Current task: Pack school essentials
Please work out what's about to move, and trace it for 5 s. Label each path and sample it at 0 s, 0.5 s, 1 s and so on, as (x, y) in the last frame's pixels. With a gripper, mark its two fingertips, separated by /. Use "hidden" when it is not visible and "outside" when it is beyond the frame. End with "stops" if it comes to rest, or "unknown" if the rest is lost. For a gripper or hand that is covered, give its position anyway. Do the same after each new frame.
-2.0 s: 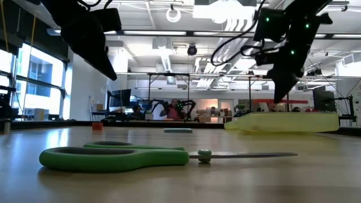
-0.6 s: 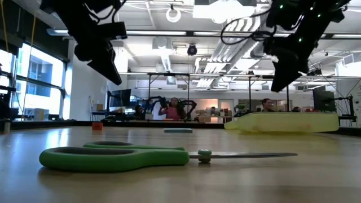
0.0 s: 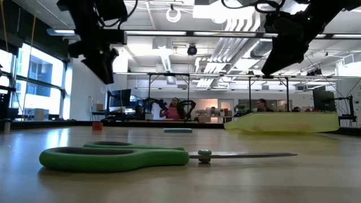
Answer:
small red block: (97, 126) (97, 126) (97, 126) (97, 126) (97, 126) (110, 119) (132, 107) (178, 55) (196, 10) (198, 4) (198, 6)
robot's left gripper: (110, 84)/(106, 86) (100, 107)/(93, 110) (102, 117)/(95, 122) (102, 122)/(96, 127) (99, 127)/(96, 129) (99, 128)/(98, 129) (129, 113)/(128, 113) (182, 50)/(182, 50) (199, 2)/(199, 2) outside outside
robot's right gripper: (262, 72)/(264, 74) (258, 66)/(261, 68) (256, 63)/(258, 65) (256, 63)/(258, 65) (256, 63)/(258, 65) (257, 63)/(259, 66) (261, 54)/(260, 58) (253, 28)/(250, 33) (222, 14)/(221, 16) (201, 5)/(201, 6) (197, 3)/(197, 4)

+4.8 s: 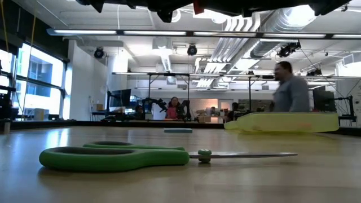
small red block: (198, 5) (197, 8) (197, 13) (206, 28) (226, 51) (242, 82) (253, 102) (256, 103) (261, 104) (264, 103) (258, 98)
robot's left gripper: outside outside (199, 11)/(199, 7) (193, 27)/(196, 22) (184, 47)/(184, 45) (179, 55)/(179, 54) (179, 55)/(179, 54) (178, 57)/(178, 55) (174, 61)/(174, 60) (175, 60)/(175, 60) (185, 57)/(186, 55)
robot's right gripper: (197, 2)/(198, 4) (196, 9)/(196, 9) (197, 14)/(197, 14) (205, 29)/(205, 29) (229, 56)/(229, 55) (244, 95)/(245, 95) (254, 102)/(254, 103) (252, 101)/(257, 104) (261, 106)/(266, 107) (261, 104)/(264, 103) (254, 99)/(258, 99)

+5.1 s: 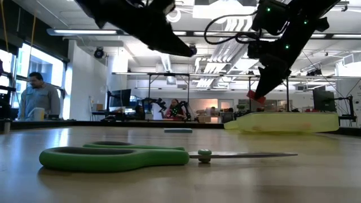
small red block: (256, 97) (255, 95) (254, 94) (251, 91) (244, 112) hidden hidden hidden hidden hidden hidden
robot's left gripper: (193, 55)/(194, 54) (225, 69)/(228, 71) (241, 75)/(247, 77) (240, 85)/(244, 87) (242, 83)/(246, 85) (227, 94)/(231, 98) (195, 95)/(194, 98) (177, 86)/(173, 85) (154, 84)/(148, 84) (140, 63)/(138, 65) (127, 61)/(127, 61)
robot's right gripper: (255, 98)/(257, 98) (256, 97)/(256, 95) (256, 96)/(255, 95) (250, 93)/(250, 92) (247, 90)/(248, 88) (251, 93)/(253, 91) (250, 92)/(252, 92) (245, 74)/(244, 77) (233, 35)/(230, 42) (197, 29)/(195, 35) (168, 27)/(168, 34)

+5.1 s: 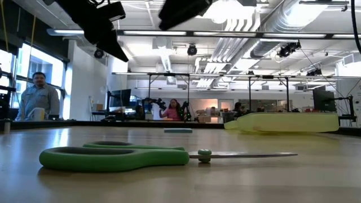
green-handled scissors: (158, 156) (158, 156) (158, 156) (158, 156) (166, 154) (187, 149) (198, 146) (200, 141) (212, 128) (230, 107) (248, 85)
robot's left gripper: (127, 61)/(127, 62) (126, 63)/(126, 64) (125, 64)/(125, 65) (125, 64)/(125, 65) (125, 64)/(125, 65) (125, 64)/(125, 65) (125, 64)/(125, 65) (125, 64)/(125, 65) (123, 66)/(123, 67) stops
robot's right gripper: (163, 20)/(163, 29) (154, 22)/(155, 35) (114, 77)/(118, 86) (91, 123)/(99, 123) (101, 153)/(109, 148) (157, 158)/(157, 150) (167, 155)/(167, 152) (171, 152)/(171, 149) (184, 135)/(183, 132) (198, 101)/(196, 98) (230, 74)/(230, 73)

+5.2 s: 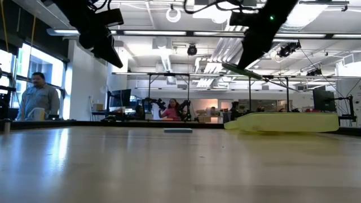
green-handled scissors: (256, 77) (266, 96) (272, 105) (276, 114) (278, 121) stops
robot's left gripper: (122, 67)/(121, 68) (122, 67)/(121, 68) (122, 67)/(121, 68) (122, 67)/(121, 68) (122, 67)/(121, 68) (122, 67)/(121, 68) (122, 67)/(121, 68) (122, 67)/(121, 68) (125, 66)/(125, 67) (133, 65)/(138, 68) (153, 53)/(157, 50)
robot's right gripper: (238, 71)/(238, 69) (255, 95)/(256, 94) (261, 101)/(261, 100) (266, 104)/(267, 102) (257, 94)/(260, 93) (288, 99)/(295, 94) (311, 112)/(318, 105) (319, 116)/(324, 108) (319, 114)/(324, 106) (310, 100)/(318, 94) (276, 90)/(283, 89)

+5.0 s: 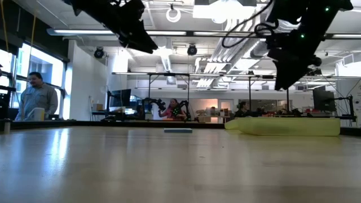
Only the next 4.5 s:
blue eraser: (178, 130) (178, 130) (178, 130) (178, 130) (178, 130) (178, 130) (179, 129) (179, 127) (179, 122) (181, 112)
robot's left gripper: (153, 53)/(157, 50) (170, 70)/(173, 71) (178, 82)/(180, 82) (178, 103)/(180, 104) (180, 116)/(181, 116) (179, 128)/(180, 131) (179, 130)/(179, 133) (181, 130)/(181, 133) (181, 127)/(181, 130) (184, 118)/(184, 119)
robot's right gripper: (276, 90)/(283, 89) (264, 83)/(270, 83) stops

